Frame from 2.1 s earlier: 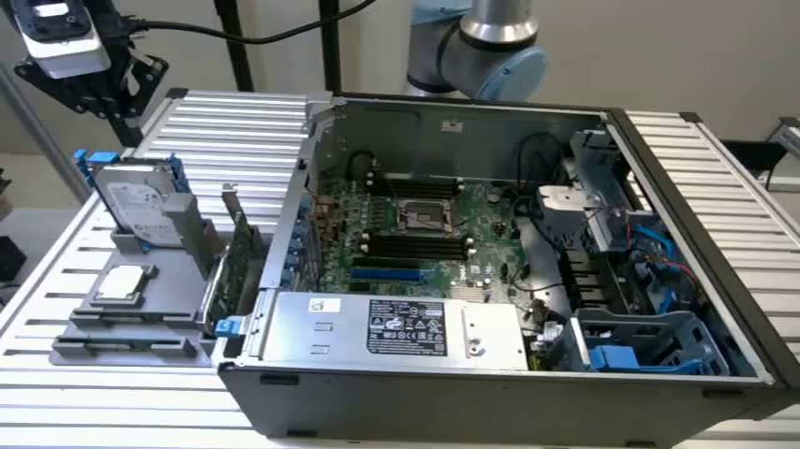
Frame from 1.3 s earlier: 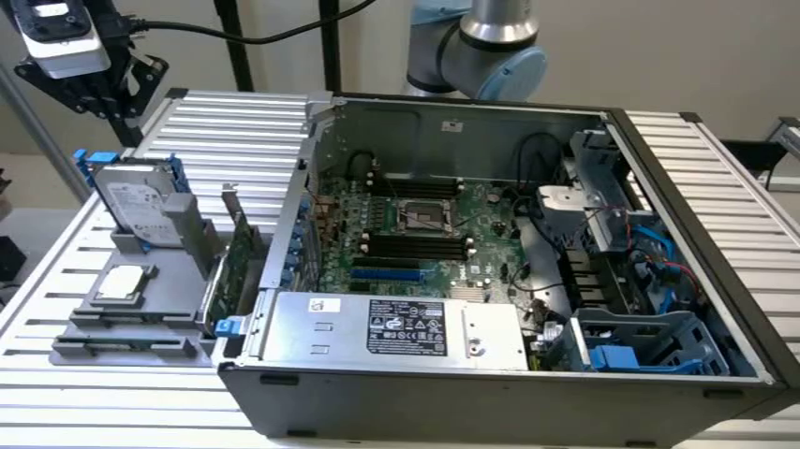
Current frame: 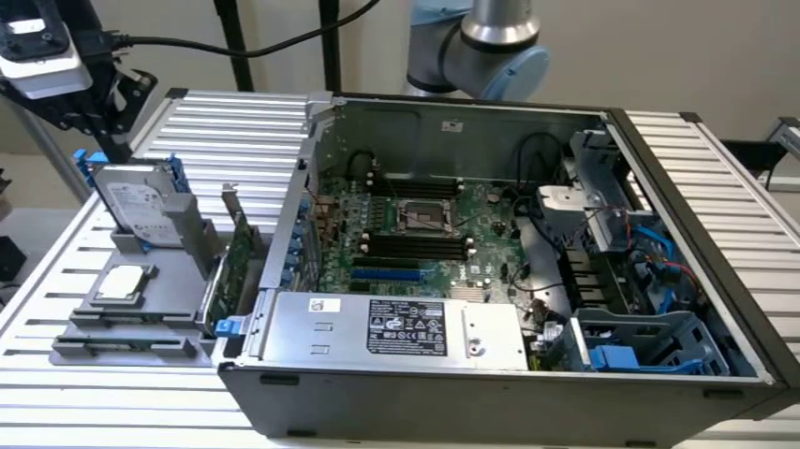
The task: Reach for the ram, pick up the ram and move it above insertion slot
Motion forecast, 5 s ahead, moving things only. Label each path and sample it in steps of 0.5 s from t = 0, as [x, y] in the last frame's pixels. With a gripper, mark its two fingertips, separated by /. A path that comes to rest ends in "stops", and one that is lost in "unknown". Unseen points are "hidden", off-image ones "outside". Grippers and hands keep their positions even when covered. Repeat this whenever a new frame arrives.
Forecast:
gripper: [130, 158]/[129, 158] [121, 173]/[120, 173] [112, 191]/[111, 191] [103, 209]/[102, 209] [94, 228]/[94, 228] [86, 244]/[86, 244] [84, 249]/[83, 249] stops

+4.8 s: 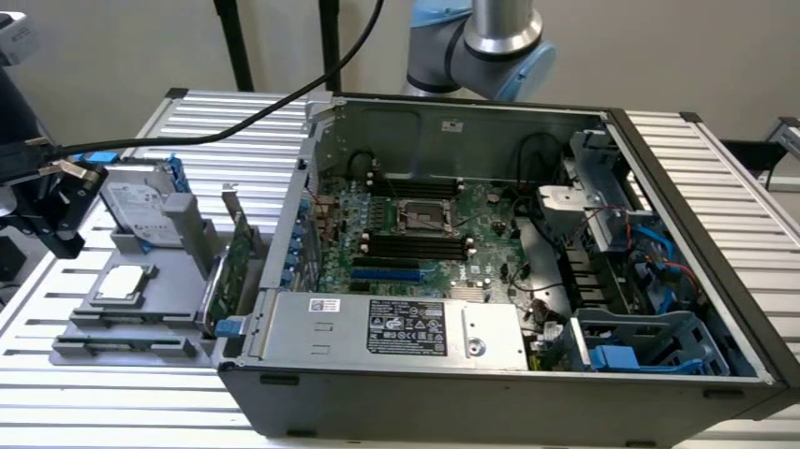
gripper: [83, 252]/[82, 252] [83, 252]/[82, 252] [83, 254]/[82, 254] [83, 255]/[82, 256] [84, 258]/[83, 258] [85, 260]/[84, 261] [86, 263]/[85, 263] [87, 266]/[87, 266] [88, 268]/[88, 269] stops

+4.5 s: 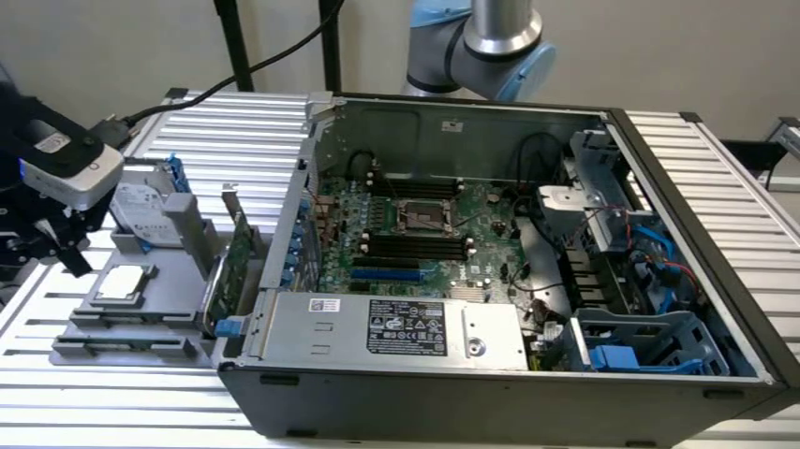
gripper: [89, 271]/[89, 271] [91, 273]/[90, 274] [92, 276]/[91, 276] [93, 278]/[92, 279] [94, 280]/[93, 281] [95, 282]/[95, 283] [97, 285]/[96, 285] [98, 287]/[98, 287] [98, 289]/[98, 290] [99, 293]/[98, 293] [98, 298]/[98, 298]

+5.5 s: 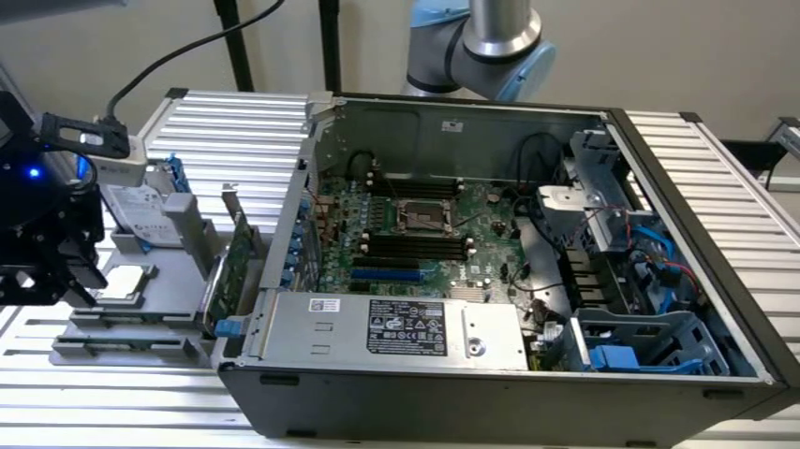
gripper: [102, 291]/[93, 306] [106, 284]/[88, 313] [106, 286]/[89, 315] [107, 293]/[91, 322] [107, 299]/[91, 328] [106, 304]/[92, 333] [106, 309]/[93, 338] [108, 314]/[96, 343] [112, 319]/[101, 347] [118, 323]/[108, 351] [123, 327]/[112, 355]

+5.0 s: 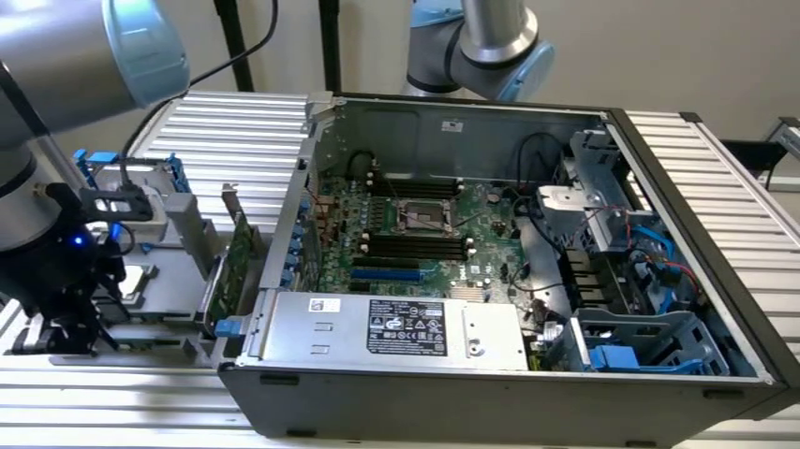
gripper: [123, 327]/[112, 355] [127, 330]/[116, 358] [131, 332]/[120, 360] [134, 335]/[123, 362] [137, 337]/[126, 364] [137, 339]/[127, 364] [136, 342]/[129, 361] [135, 346]/[130, 357] stops

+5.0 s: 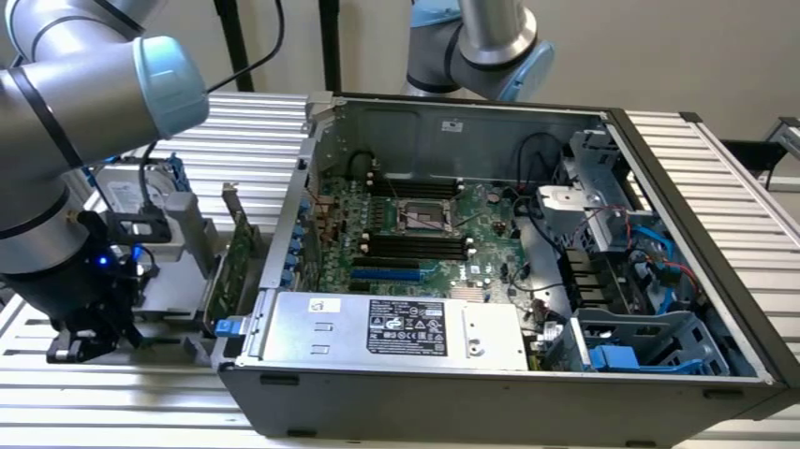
green RAM stick: [121, 344] [121, 344] [121, 343] [120, 339] [115, 334] [107, 326] [100, 316] [93, 303] [90, 288] [88, 273] [87, 258]
gripper: [133, 349]/[132, 352] [134, 349]/[132, 352] [132, 348]/[131, 351] [130, 345]/[129, 348] [125, 339]/[124, 342] [117, 328]/[115, 332] [110, 317]/[108, 320] [105, 304]/[103, 307] [103, 290]/[101, 293] [101, 275]/[100, 278] [103, 258]/[101, 262]

